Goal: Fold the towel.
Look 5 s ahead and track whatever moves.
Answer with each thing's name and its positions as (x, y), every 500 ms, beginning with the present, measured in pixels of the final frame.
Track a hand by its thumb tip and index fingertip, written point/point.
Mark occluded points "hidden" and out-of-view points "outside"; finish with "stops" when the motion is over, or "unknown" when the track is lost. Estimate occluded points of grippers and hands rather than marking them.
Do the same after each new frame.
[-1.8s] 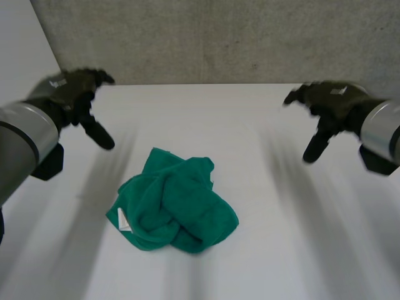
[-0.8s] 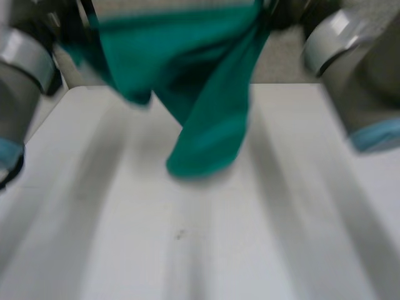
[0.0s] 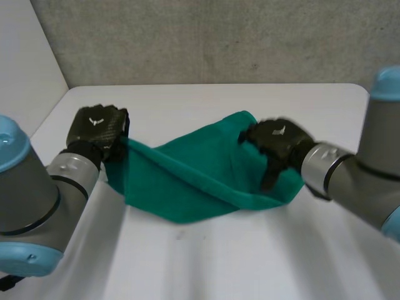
green towel: (204, 171) (172, 136) (199, 157) (228, 148) (235, 50) (211, 164) (206, 166) (201, 167) (203, 165) (214, 163) (216, 159)
left robot hand: (121, 152)/(126, 139) (118, 64)/(124, 44) (119, 122)/(127, 105) (111, 150)/(116, 139) (91, 39)/(95, 30) (120, 167)/(124, 153) (113, 184)/(118, 166) (106, 201)/(112, 179) (108, 190)/(113, 171) (99, 160)/(104, 146) (85, 123)/(91, 111)
right robot hand: (266, 188)/(240, 140) (277, 196)/(263, 151) (303, 181)/(290, 153) (345, 133)/(332, 122) (345, 48)/(335, 34) (290, 177)/(277, 159) (291, 178)/(278, 160) (293, 179)/(279, 161) (294, 177)/(281, 160) (311, 160)/(301, 148) (358, 117)/(346, 108)

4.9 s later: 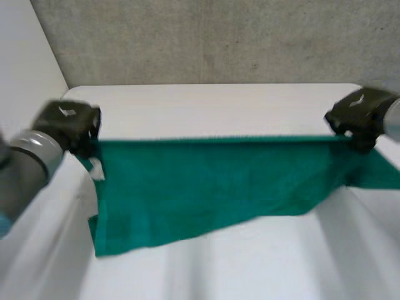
green towel: (216, 184) (216, 59) (217, 117) (218, 156) (218, 161) (217, 167) (225, 183) (228, 176) stops
left robot hand: (89, 153)/(95, 139) (68, 3)/(74, 0) (90, 117)/(93, 101) (88, 154)/(91, 139) (79, 167)/(84, 152) (68, 189)/(75, 175) (88, 170)/(95, 156) (109, 157)/(116, 133) (113, 169)/(125, 123) (114, 172)/(123, 120) (113, 173)/(121, 120)
right robot hand: (354, 146)/(341, 135) (377, 0)/(367, 0) (316, 145)/(302, 116) (314, 205)/(305, 179) (334, 208)/(326, 192) (358, 210)/(345, 197) (356, 181)/(341, 168) (341, 164)/(329, 143) (337, 183)/(324, 145) (350, 189)/(342, 172) (353, 193)/(343, 167)

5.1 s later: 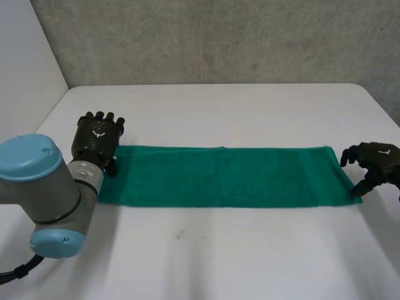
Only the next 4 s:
green towel: (226, 177) (226, 177) (248, 180) (284, 185) (263, 186) (242, 188) (226, 189) (214, 191) (202, 192)
left robot hand: (113, 173)/(121, 121) (114, 174)/(122, 122) (114, 175)/(121, 122) (112, 174)/(120, 120) (143, 178)/(154, 125) (174, 183)/(188, 130) (175, 181)/(188, 127) (157, 177)/(166, 120) (139, 172)/(144, 113)
right robot hand: (353, 193)/(342, 164) (348, 201)/(338, 175) (366, 193)/(360, 172) (399, 174)/(399, 159) (359, 191)/(354, 168) (319, 208)/(308, 178) (276, 218)/(263, 190) (232, 225)/(218, 203) (189, 231)/(173, 216)

